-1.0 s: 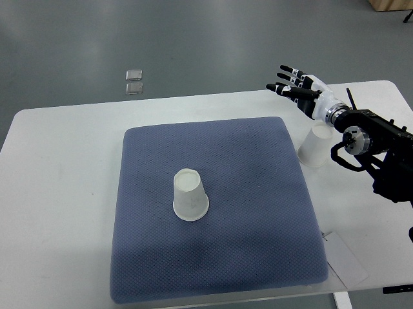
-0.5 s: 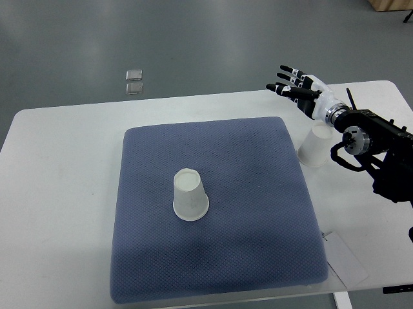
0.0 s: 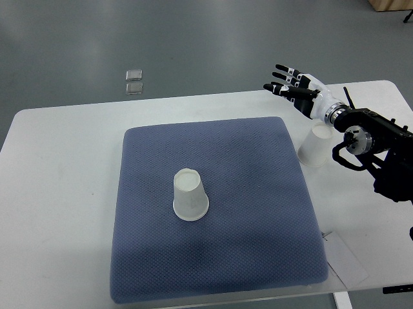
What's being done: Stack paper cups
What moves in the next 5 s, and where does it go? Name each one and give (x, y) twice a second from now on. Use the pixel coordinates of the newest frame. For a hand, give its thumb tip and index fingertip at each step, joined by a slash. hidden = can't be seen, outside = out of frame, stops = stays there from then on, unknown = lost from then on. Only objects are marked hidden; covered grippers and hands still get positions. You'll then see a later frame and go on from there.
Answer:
white paper cup: (316, 145) (316, 145) (316, 145) (316, 145) (316, 145) (316, 145) (316, 145) (313, 129) (309, 109) (287, 103) (245, 124)
five-fingered robot hand: (264, 86)/(276, 66) (268, 84)/(281, 64) (268, 86)/(279, 62) (290, 110)/(285, 73) (310, 132)/(294, 93) (321, 145)/(303, 108) (319, 151)/(301, 115) (315, 134)/(299, 105) (311, 112)/(298, 91) (290, 105)/(276, 89) (249, 126)/(230, 113)

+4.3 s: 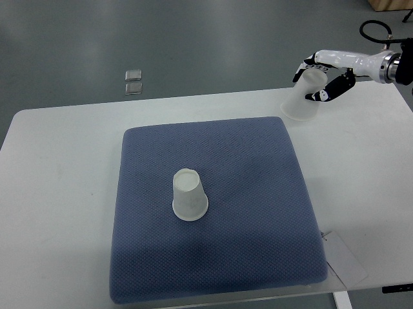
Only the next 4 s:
white paper cup: (304, 95) (261, 116) (219, 137) (185, 155) (185, 161) (185, 167) (190, 183) (190, 191) (190, 191)
five-fingered robot hand: (306, 97)/(294, 80) (265, 118)/(248, 104) (224, 139)/(202, 127) (191, 158)/(166, 147) (190, 165)/(165, 154) (192, 169)/(162, 153) (207, 175)/(156, 141) (225, 136)/(185, 94) (259, 89)/(254, 52)

